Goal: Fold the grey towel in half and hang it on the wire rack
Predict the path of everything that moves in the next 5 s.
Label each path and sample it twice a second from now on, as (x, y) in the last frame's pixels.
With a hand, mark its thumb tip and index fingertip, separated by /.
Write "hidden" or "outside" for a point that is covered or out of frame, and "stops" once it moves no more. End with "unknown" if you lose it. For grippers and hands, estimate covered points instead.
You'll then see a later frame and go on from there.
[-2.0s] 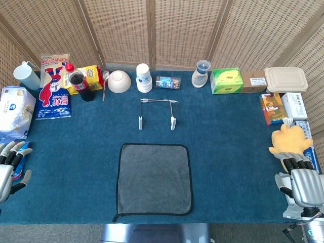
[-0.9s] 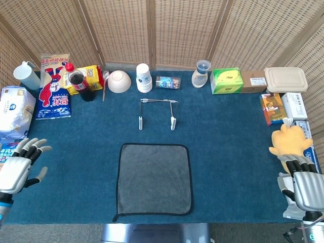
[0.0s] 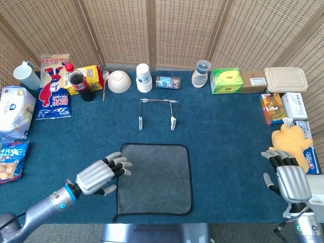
left robot hand: (115, 186)/(130, 174) (134, 200)/(154, 185) (144, 206)/(165, 190) (153, 211)/(170, 191) (155, 211)/(172, 191) (155, 215)/(173, 195) (154, 214)/(171, 196) (154, 215)/(172, 198) (154, 205)/(173, 192) (153, 201)/(172, 187) (153, 203)/(163, 195)
right robot hand: (265, 174)/(262, 153) (270, 174)/(267, 154) (271, 173)/(269, 154) (272, 173)/(269, 153) (272, 173)/(270, 153) (273, 174)/(271, 154) stops

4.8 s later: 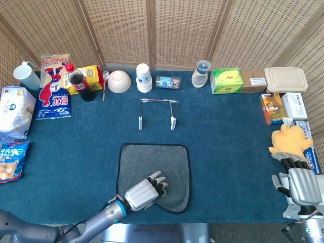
grey and blue towel: (154, 177) (154, 177) (154, 177) (154, 174) (154, 167) (153, 164) stops
left robot hand: (153, 202)/(165, 194) (153, 203)/(159, 198) (154, 201)/(157, 197) (155, 190)/(158, 185) (153, 169)/(156, 164) (155, 161)/(158, 156) (154, 159)/(159, 152) (153, 157)/(162, 145) (152, 156)/(165, 138) (153, 159)/(167, 141) (146, 170)/(160, 154)
right robot hand: (274, 176)/(272, 155) (274, 176)/(272, 155) (274, 176)/(272, 156) (275, 177)/(273, 156) (276, 177)/(274, 157) (278, 178)/(277, 158) (280, 179)/(279, 159) (281, 179)/(280, 159) (281, 179)/(280, 159) (279, 179)/(278, 158) (276, 178)/(274, 157)

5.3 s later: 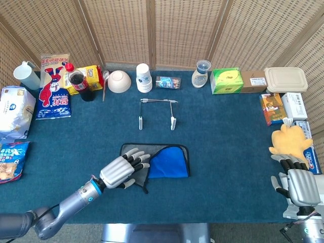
left robot hand: (134, 180)/(149, 166) (131, 183)/(147, 170) (131, 185)/(146, 172) (134, 185)/(149, 172) (136, 185)/(148, 174) (136, 184)/(143, 178) (135, 178)/(139, 173) (130, 169)/(133, 163) (126, 161)/(128, 156) (125, 157)/(126, 152) (123, 154)/(123, 149)
right robot hand: (273, 177)/(271, 156) (274, 178)/(273, 157) (275, 178)/(273, 157) (276, 178)/(275, 157) (277, 178)/(277, 157) (278, 178)/(277, 157) (278, 178)/(278, 157) (278, 178)/(278, 157) (280, 178)/(279, 157) stops

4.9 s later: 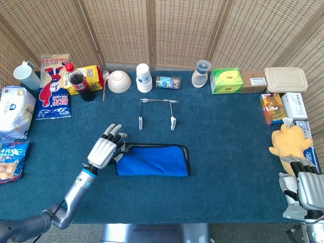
left robot hand: (123, 154)/(123, 149) (125, 153)/(125, 148) (123, 151)/(125, 147) (123, 154)/(129, 142) (125, 158)/(132, 143) (130, 164)/(138, 151) (128, 169)/(136, 157) (123, 166)/(132, 155) (106, 165)/(114, 151) (80, 166)/(85, 152) (78, 166)/(83, 152)
right robot hand: (281, 179)/(281, 158) (283, 180)/(283, 158) (284, 181)/(285, 159) (284, 181)/(284, 159) (282, 180)/(283, 159) (281, 179)/(281, 158) (277, 177)/(276, 157) (271, 175)/(268, 156) (252, 168)/(246, 152) (217, 165)/(205, 152) (193, 168)/(179, 154)

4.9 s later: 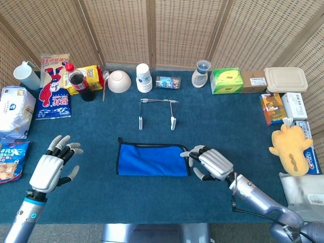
right robot hand: (195, 169)/(181, 154) (185, 167)/(171, 151) (182, 170)/(168, 152) (182, 170)/(170, 158) (183, 168)/(172, 159) (188, 165)/(177, 155) (190, 165)/(179, 154) (190, 171)/(178, 160) (193, 179)/(181, 168) (198, 181)/(185, 170) (195, 177)/(183, 166)

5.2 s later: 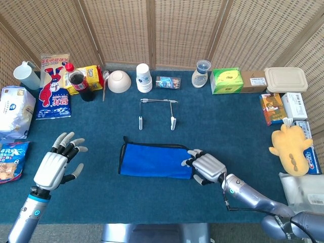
left robot hand: (83, 164)/(87, 150) (82, 164)/(87, 150) (82, 165)/(87, 150) (83, 164)/(90, 150) (85, 165)/(97, 147) (88, 165)/(102, 147) (105, 161)/(121, 147) (114, 161)/(129, 148) (115, 162)/(131, 149) (114, 164)/(132, 151) (113, 166)/(132, 151)
right robot hand: (194, 176)/(182, 165) (193, 167)/(180, 155) (196, 164)/(184, 151) (205, 157)/(194, 140) (232, 154)/(224, 133) (249, 162)/(242, 140) (258, 167)/(253, 145) (261, 167)/(257, 145) (261, 167)/(257, 144) (263, 167)/(259, 143) (264, 167)/(261, 143)

